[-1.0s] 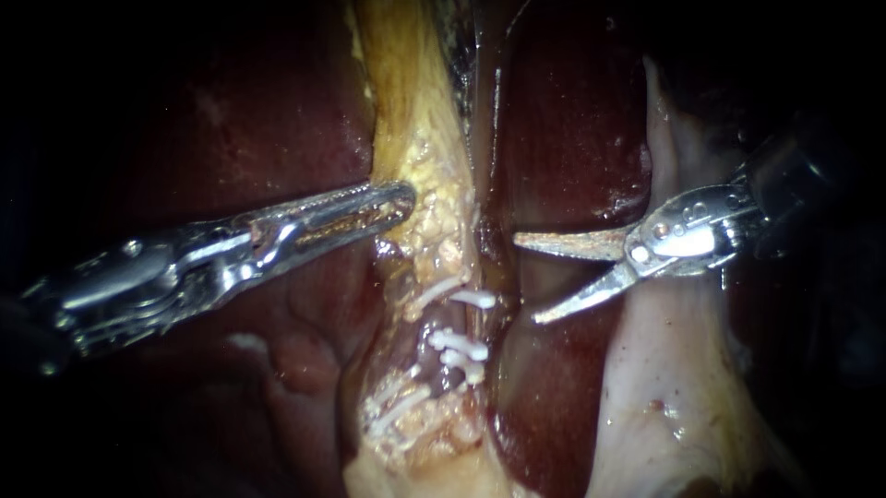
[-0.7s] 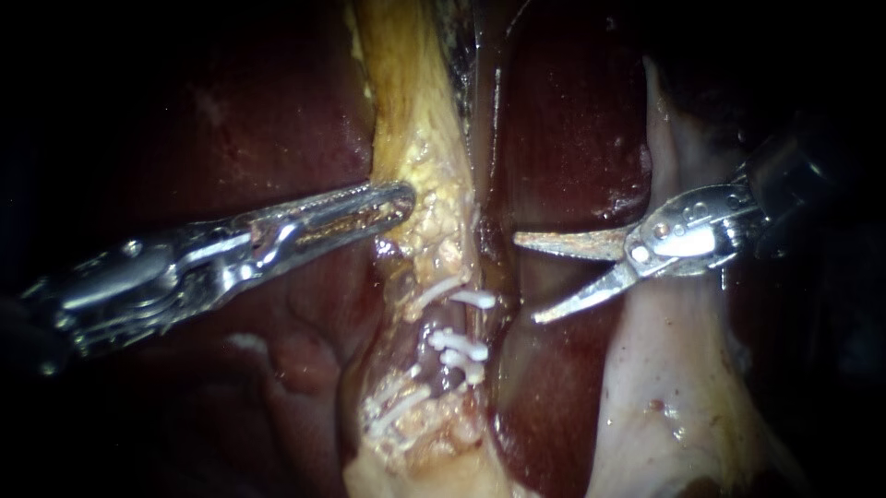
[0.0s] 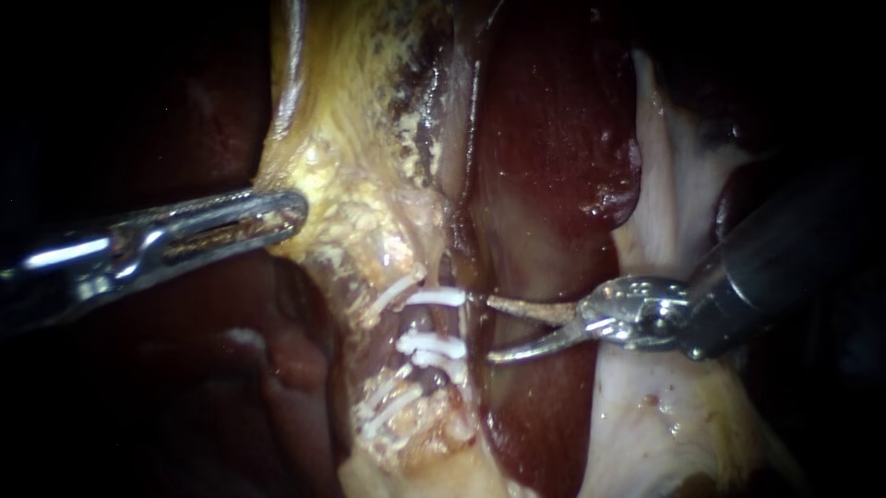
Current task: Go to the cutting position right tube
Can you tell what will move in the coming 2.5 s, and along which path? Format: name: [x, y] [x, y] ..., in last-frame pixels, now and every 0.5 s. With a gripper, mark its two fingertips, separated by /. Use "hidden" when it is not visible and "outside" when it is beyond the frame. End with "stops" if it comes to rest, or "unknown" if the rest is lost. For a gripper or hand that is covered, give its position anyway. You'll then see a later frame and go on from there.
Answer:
right gripper: [487, 300]/[489, 357] [458, 315]/[454, 367] [446, 303]/[433, 344] [424, 310]/[417, 346] [402, 318]/[400, 348] [385, 324]/[386, 350]

